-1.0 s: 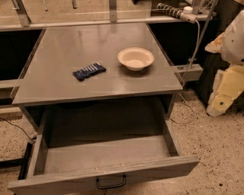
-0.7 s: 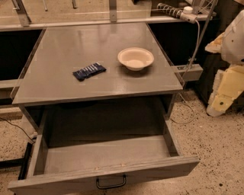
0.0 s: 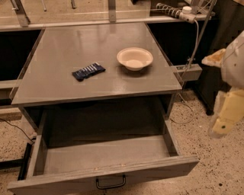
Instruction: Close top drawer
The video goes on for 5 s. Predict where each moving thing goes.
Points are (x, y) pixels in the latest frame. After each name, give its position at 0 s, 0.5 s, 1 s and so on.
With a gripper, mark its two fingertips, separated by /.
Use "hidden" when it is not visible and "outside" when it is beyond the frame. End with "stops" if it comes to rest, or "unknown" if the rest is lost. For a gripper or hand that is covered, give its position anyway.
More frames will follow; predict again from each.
grey top drawer: (105, 145) (105, 145) (105, 145) (105, 145) (105, 145) (105, 145) (105, 145) (105, 145) (105, 145) (105, 140) (104, 135)
robot gripper with yellow fingers: (202, 61)/(212, 136) (195, 98)/(200, 150) (187, 128)/(189, 150) (180, 146)/(181, 151) (173, 153)/(175, 158) (164, 163)/(165, 168) (156, 173)/(156, 177) (153, 175)/(154, 180) (151, 173)/(152, 177) (152, 163)/(156, 186) (152, 153)/(160, 193)

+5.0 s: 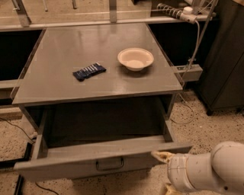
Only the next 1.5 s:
grey top drawer: (104, 135) (104, 125) (104, 121) (104, 120)
robot gripper with yellow fingers: (152, 153)/(160, 193) (142, 139)/(144, 177) (137, 136)/(138, 152) (137, 135)/(138, 139)

